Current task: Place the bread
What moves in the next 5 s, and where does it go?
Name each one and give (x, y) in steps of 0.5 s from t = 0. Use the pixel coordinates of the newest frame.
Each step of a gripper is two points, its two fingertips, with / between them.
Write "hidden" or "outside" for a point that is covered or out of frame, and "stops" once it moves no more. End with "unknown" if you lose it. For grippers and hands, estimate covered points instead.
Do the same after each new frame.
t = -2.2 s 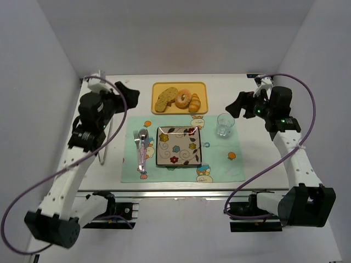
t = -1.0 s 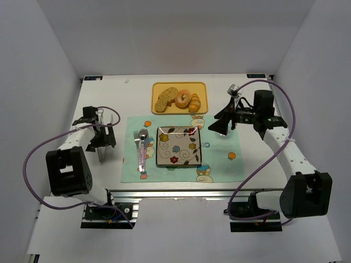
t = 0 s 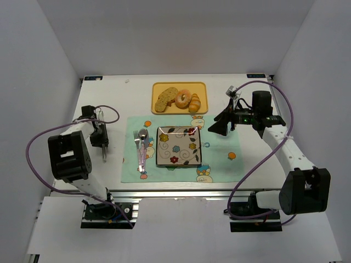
metal tongs: (103, 136) (115, 126) (137, 113) (150, 110) (153, 110) (156, 110) (158, 111) (158, 114) (157, 115) (156, 116) (160, 126)
bread slice: (161, 105) (161, 105) (161, 105) (161, 105) (161, 105) (161, 105) (161, 105) (161, 105) hidden hidden (178, 115)
robot's left gripper: (102, 146)/(107, 145) (112, 129)/(115, 128) (134, 118)/(140, 116) (149, 116)/(157, 116) (150, 115)/(158, 117) (152, 115)/(159, 116) (152, 116)/(159, 118) (153, 119)/(159, 120) (154, 121)/(157, 122) (153, 114)/(156, 115) (160, 138)/(163, 139)

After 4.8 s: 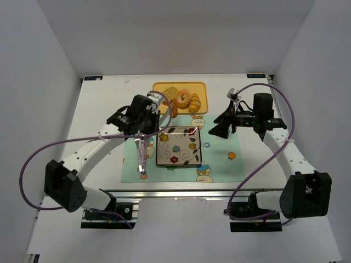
metal tongs: (158, 122) (162, 129) (165, 134) (167, 138) (165, 116) (165, 102) (166, 102) (166, 104) (166, 100) (159, 121) (149, 133)
bread slice: (174, 108) (181, 123) (186, 134) (191, 145) stops
bagel: (183, 98) (183, 98) (183, 98) (183, 98) (183, 98) (183, 98) (183, 98) (184, 98) (185, 91) (180, 112) (174, 131)
robot's left gripper: (156, 129)/(159, 130) (164, 149)/(167, 151) (162, 153)/(167, 156) (161, 146)/(166, 149) (155, 114)/(162, 115) (158, 107)/(165, 108) (159, 107)/(166, 108) (160, 110)/(166, 111) (162, 108)/(166, 108) (155, 118)/(159, 119) (144, 149)/(150, 150)

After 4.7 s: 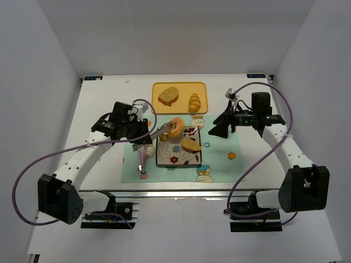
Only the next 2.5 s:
metal tongs: (154, 136) (145, 131) (134, 127) (113, 128) (105, 132) (106, 134)
bagel: (175, 127) (173, 135) (172, 141) stops
robot's left gripper: (148, 141)/(152, 142) (143, 151)/(150, 151) (131, 132)/(136, 132) (102, 137)/(105, 136) (97, 143)/(112, 141) (87, 131)/(104, 126)
robot's right gripper: (208, 132)/(212, 123) (208, 133)/(213, 124) (208, 134)/(213, 124) (209, 135)/(213, 125) (209, 134)/(213, 124) (211, 127)/(220, 119)

